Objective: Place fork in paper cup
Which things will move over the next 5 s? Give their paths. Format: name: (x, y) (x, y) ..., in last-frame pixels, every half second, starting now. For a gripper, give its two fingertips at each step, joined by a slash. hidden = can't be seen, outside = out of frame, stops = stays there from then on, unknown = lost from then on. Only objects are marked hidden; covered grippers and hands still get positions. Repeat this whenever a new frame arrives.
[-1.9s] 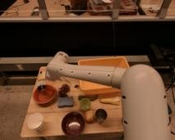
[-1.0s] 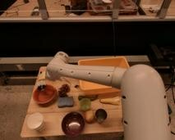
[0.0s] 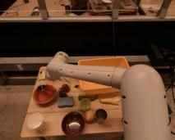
metal fork: (71, 83) (71, 83) (71, 83) (71, 83) (71, 83) (71, 83) (71, 83) (71, 83) (71, 83) (69, 85) (67, 85)
robot's right gripper: (59, 79)/(40, 79) (61, 77)/(42, 78) (69, 71)/(52, 74) (67, 71)/(51, 76) (69, 73)/(53, 79) (70, 77)/(57, 81) (69, 79)/(60, 82) (71, 79)/(61, 82) (70, 80)/(61, 83) (67, 82)/(65, 82) (66, 80)/(65, 80)

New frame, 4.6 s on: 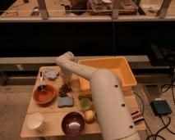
metal fork: (69, 86) (66, 85) (63, 84) (61, 83) (55, 88) (52, 90) (43, 99) (36, 113) (37, 116) (37, 120) (37, 124)
robot's right gripper: (66, 82)/(65, 82) (66, 79)/(66, 79) (64, 73)/(63, 74) (57, 77)/(56, 78) (52, 85)/(51, 85) (50, 86)/(49, 86) (39, 95)/(37, 96) (30, 107)/(28, 108) (32, 110)/(30, 111) (30, 116)/(28, 117) (30, 118)/(29, 119)

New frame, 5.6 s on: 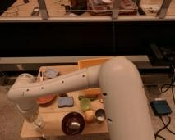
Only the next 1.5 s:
metal fork: (38, 126) (39, 125) (42, 124) (45, 123)
robot's right gripper: (33, 120)/(31, 121) (39, 116)/(27, 124) (42, 113)/(25, 125) (43, 112)/(26, 124)

